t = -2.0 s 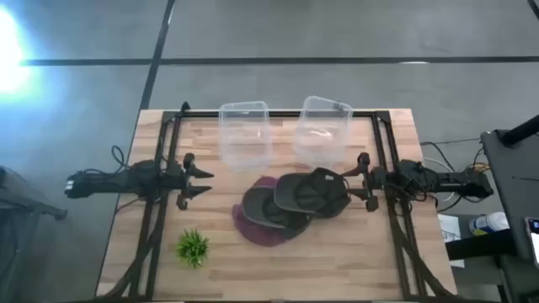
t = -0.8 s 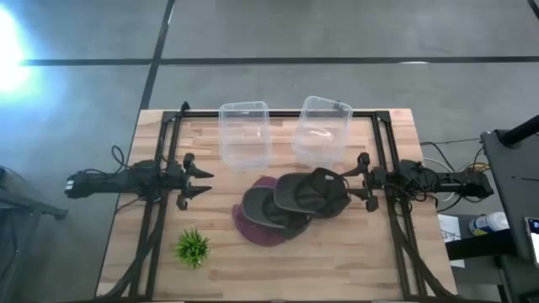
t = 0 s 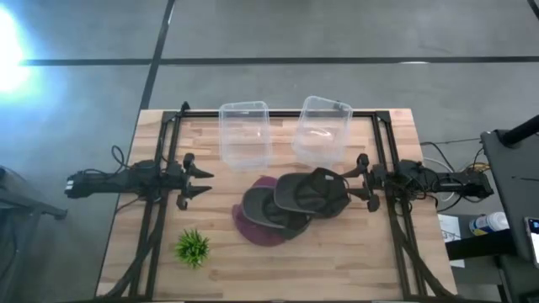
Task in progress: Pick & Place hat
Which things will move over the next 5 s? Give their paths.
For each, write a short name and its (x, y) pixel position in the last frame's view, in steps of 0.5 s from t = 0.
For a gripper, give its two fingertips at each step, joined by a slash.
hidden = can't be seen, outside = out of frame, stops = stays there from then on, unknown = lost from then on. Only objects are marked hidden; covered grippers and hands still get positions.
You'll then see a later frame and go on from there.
black cap: (312, 193) (312, 193) (312, 193) (312, 193) (312, 193) (312, 193) (312, 197) (309, 162) (334, 110) (324, 119) (322, 127)
black cap: (277, 211) (277, 211) (277, 211) (277, 211) (277, 211) (277, 211) (275, 212) (266, 209) stops
right gripper: (339, 175)/(344, 189) (339, 172)/(340, 175) (334, 167)/(335, 170) (310, 184)/(312, 194) (296, 192)/(298, 205) (291, 193)/(293, 206) (294, 192)/(295, 197) (311, 156)/(312, 160) (337, 116)/(339, 120) (326, 121)/(329, 124) (321, 128)/(329, 131)

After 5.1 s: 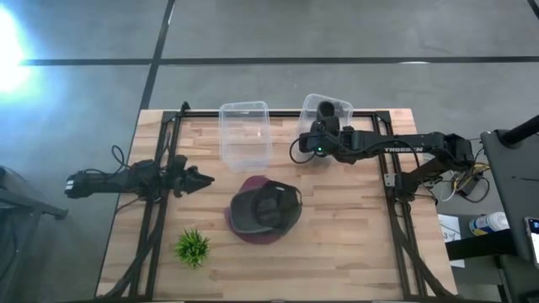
black cap: (266, 209) (266, 209) (266, 211) (265, 213) (264, 212) (277, 196) (304, 161) (324, 115) (320, 107) (326, 120) (323, 124)
right gripper: (321, 130)/(330, 132) (299, 156)/(307, 163) (284, 177)/(293, 184) (269, 199)/(279, 205) (260, 210)/(268, 214) (276, 196)/(280, 198) (305, 167)/(308, 168) (322, 120)/(325, 122) (320, 115)/(322, 119) (323, 126)/(326, 130) (318, 128)/(321, 137)

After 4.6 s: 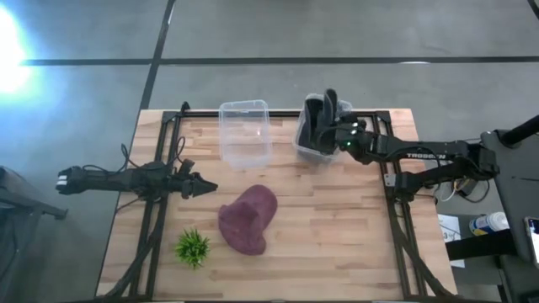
maroon cap: (248, 219) (248, 219) (248, 219) (248, 219) (244, 221) (241, 223) (243, 222) (251, 197) (271, 128) (262, 130) (253, 133)
left gripper: (218, 185)/(216, 189) (218, 186)/(216, 189) (219, 196)/(217, 199) (220, 212)/(218, 215) (224, 215)/(222, 218) (229, 213)/(227, 217) (237, 211)/(234, 216) (248, 199)/(248, 205) (221, 141)/(225, 156) (217, 138)/(221, 150) (213, 135)/(217, 145)
right gripper: (324, 128)/(327, 132) (317, 129)/(320, 139) (298, 156)/(300, 167) (270, 200)/(273, 210) (263, 201)/(267, 210) (257, 206)/(264, 214) (251, 211)/(255, 215) (260, 195)/(263, 198) (276, 131)/(278, 135) (262, 132)/(264, 135) (247, 133)/(250, 136)

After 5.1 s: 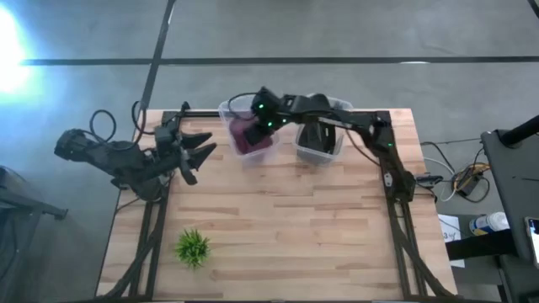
maroon cap: (251, 133) (229, 149) (229, 149) (230, 148) (235, 145) stops
clear plastic bin: (250, 130) (225, 144) (225, 144) (226, 144) (231, 142) stops
left gripper: (212, 134)/(216, 144) (210, 141)/(213, 152) (208, 141)/(212, 152) (208, 142)/(211, 153) (209, 143)/(212, 155) (210, 146)/(213, 158) (211, 151)/(214, 163) (213, 157)/(214, 168) (214, 161)/(215, 173) (208, 158)/(209, 167) (203, 159)/(202, 167)
right gripper: (244, 133)/(247, 136) (226, 133)/(229, 138) (231, 125)/(235, 132) (235, 119)/(240, 128) (240, 121)/(245, 129) (254, 120)/(258, 129) (267, 127)/(269, 136) (281, 134)/(280, 143) (299, 145)/(295, 153) (323, 165)/(319, 172) (327, 174)/(326, 181)

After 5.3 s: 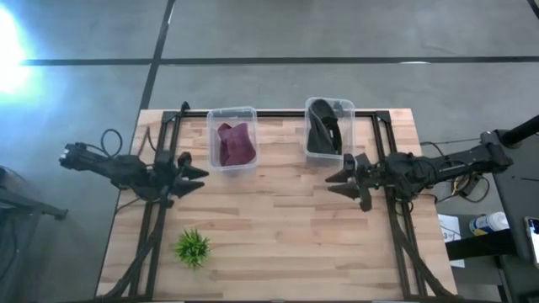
left gripper: (209, 173)/(205, 183) (200, 173)/(195, 184) (211, 182)/(207, 192) (213, 184)/(210, 194) (213, 180)/(210, 191) (215, 172)/(213, 183) stops
right gripper: (325, 180)/(328, 189) (341, 180)/(344, 189) (344, 173)/(345, 181) (340, 175)/(341, 184) (339, 176)/(340, 185) (339, 176)/(340, 185) (340, 176)/(341, 186) (342, 178)/(344, 187) (342, 181)/(345, 191) (341, 184)/(344, 194) (340, 185)/(344, 194)

